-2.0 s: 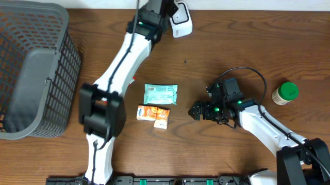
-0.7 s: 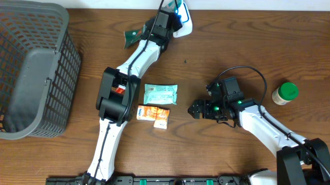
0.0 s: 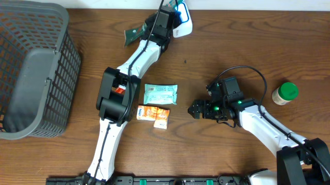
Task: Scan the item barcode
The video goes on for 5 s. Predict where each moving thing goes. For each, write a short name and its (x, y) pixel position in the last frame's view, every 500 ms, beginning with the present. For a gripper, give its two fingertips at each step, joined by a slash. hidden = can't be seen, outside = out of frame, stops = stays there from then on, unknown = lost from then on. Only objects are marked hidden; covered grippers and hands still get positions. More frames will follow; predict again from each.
green and white 3M package: (155, 21) hidden (170, 58) (182, 65) (192, 72) (192, 83) (211, 91) (226, 98) (226, 98) (226, 98) (245, 97)
robot's left gripper: (154, 18)/(155, 18) (145, 5)/(146, 6) (173, 60)/(174, 61) (187, 66)/(188, 66) (194, 71)/(196, 72) (173, 59)/(189, 68) (156, 55)/(174, 63) (155, 56)/(173, 65) (130, 53)/(149, 58) (89, 51)/(115, 50) (88, 51)/(115, 50)
robot's right gripper: (189, 111)/(208, 113) (187, 106)/(206, 108) (200, 96)/(204, 93) (198, 103)/(195, 94) (188, 97)/(186, 89) (189, 95)/(189, 95) (218, 104)/(218, 104) (223, 114)/(245, 118) (218, 97)/(218, 97) (195, 100)/(195, 100) (224, 109)/(224, 109)

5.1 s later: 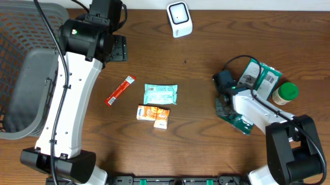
green and white 3M package: (250, 97) (251, 95) (244, 95) (251, 96) (252, 96) (253, 96) (254, 96) (257, 97) (273, 100) (282, 101) (282, 101)
white jar with green lid: (285, 94) (285, 94) (285, 94) (285, 94) (285, 94) (285, 94) (285, 94) (289, 95) (305, 101) (313, 105) (313, 105)
robot's right gripper: (230, 110)/(230, 110) (236, 105)/(236, 105) (231, 107)/(232, 107) (237, 100)/(239, 99) (221, 95)/(222, 95) (237, 91)/(239, 91) (242, 83)/(243, 84) (239, 83)/(239, 83) (260, 90)/(260, 90) (263, 91)/(265, 91) (194, 81)/(203, 79)

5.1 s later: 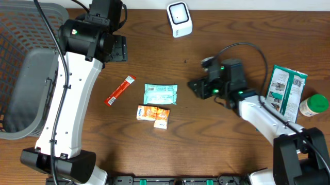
light teal wipes pack: (160, 95) (160, 95) (160, 95) (160, 95) (160, 95) (162, 95) (162, 94) (162, 92) (162, 92) (159, 96) (170, 92)
robot's left gripper: (88, 51)/(115, 50) (90, 50)/(117, 50) (121, 72)/(122, 72) (134, 86)/(135, 86) (139, 93)/(140, 93) (144, 92)/(146, 92) (144, 92)/(146, 92) (145, 92)/(146, 92) (145, 92)/(146, 92) (144, 92)/(146, 92) (141, 90)/(152, 90)
robot's right gripper: (186, 85)/(195, 82) (175, 90)/(184, 85) (175, 94)/(184, 91) (176, 97)/(184, 96) (173, 99)/(182, 99) (166, 99)/(175, 99) (164, 99)/(172, 99) (166, 91)/(179, 90) (165, 88)/(179, 86) (166, 93)/(170, 92) (179, 88)/(179, 88)

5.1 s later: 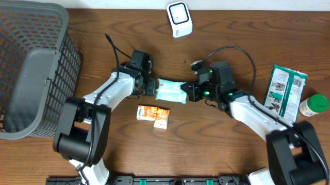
light teal wipes pack: (172, 91) (183, 93) (180, 94) (176, 95) (177, 95) (177, 95) (171, 98) stops
orange tissue pack: (147, 113) (147, 113) (147, 113) (147, 113) (147, 113) (147, 113) (140, 115) (133, 117) stops
orange tissue pack: (162, 119) (162, 119) (162, 119) (162, 119) (162, 119) (162, 119) (157, 120) (153, 122) stops
robot's left gripper: (141, 89)/(153, 89) (152, 87)/(163, 87) (158, 89)/(163, 89) (160, 90)/(165, 90) (160, 90)/(165, 90) (160, 90)/(166, 90) (160, 89)/(165, 89) (158, 88)/(164, 88) (150, 90)/(155, 90) (170, 94)/(170, 94) (168, 100)/(169, 100)
robot's right gripper: (183, 87)/(183, 87) (196, 90)/(196, 90) (192, 95)/(192, 95) (180, 98)/(189, 99) (192, 87)/(202, 85) (183, 94)/(189, 90) (172, 104)/(176, 101) (172, 104)/(172, 103) (175, 101)/(175, 101) stops

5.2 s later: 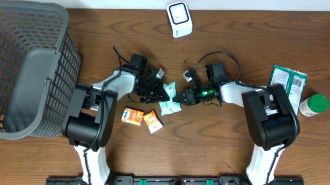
light teal wipes pack: (169, 99) (169, 99) (170, 99) (165, 99) (163, 99) (172, 93) (173, 91) (172, 93) (173, 94) (175, 94) (176, 95)
robot's left gripper: (168, 99)/(169, 99) (160, 94)/(162, 94) (157, 97)/(158, 97) (154, 94)/(156, 94) (155, 93)/(158, 92) (155, 91)/(164, 88) (166, 93)/(174, 92) (170, 93)/(171, 93) (172, 94)/(173, 94) (174, 94)/(175, 94) (173, 97)/(174, 96)
robot's right gripper: (174, 100)/(177, 99) (174, 100)/(177, 99) (173, 100)/(177, 99) (163, 106)/(166, 106) (169, 105)/(169, 105) (182, 98)/(182, 98) (177, 97)/(177, 97) (173, 99)/(179, 99) (186, 90)/(190, 91) (186, 89)/(188, 89) (187, 83)/(190, 83)

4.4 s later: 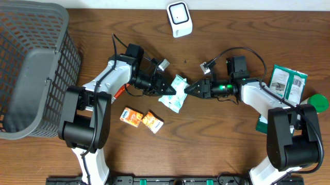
light teal wipes pack: (175, 94) (176, 95) (176, 96) (156, 69) (144, 35) hidden hidden hidden hidden hidden hidden
robot's left gripper: (174, 94)/(175, 93) (174, 96)/(175, 96) (172, 97)/(173, 96) (154, 63)/(156, 63) (133, 21)/(136, 21) outside/(152, 0) (160, 1)/(161, 3) (163, 9)/(164, 11) (163, 13)/(164, 15) stops
robot's right gripper: (185, 90)/(188, 91) (186, 84)/(188, 84) (194, 82)/(197, 82) (207, 103)/(213, 107) (216, 101)/(236, 106) stops

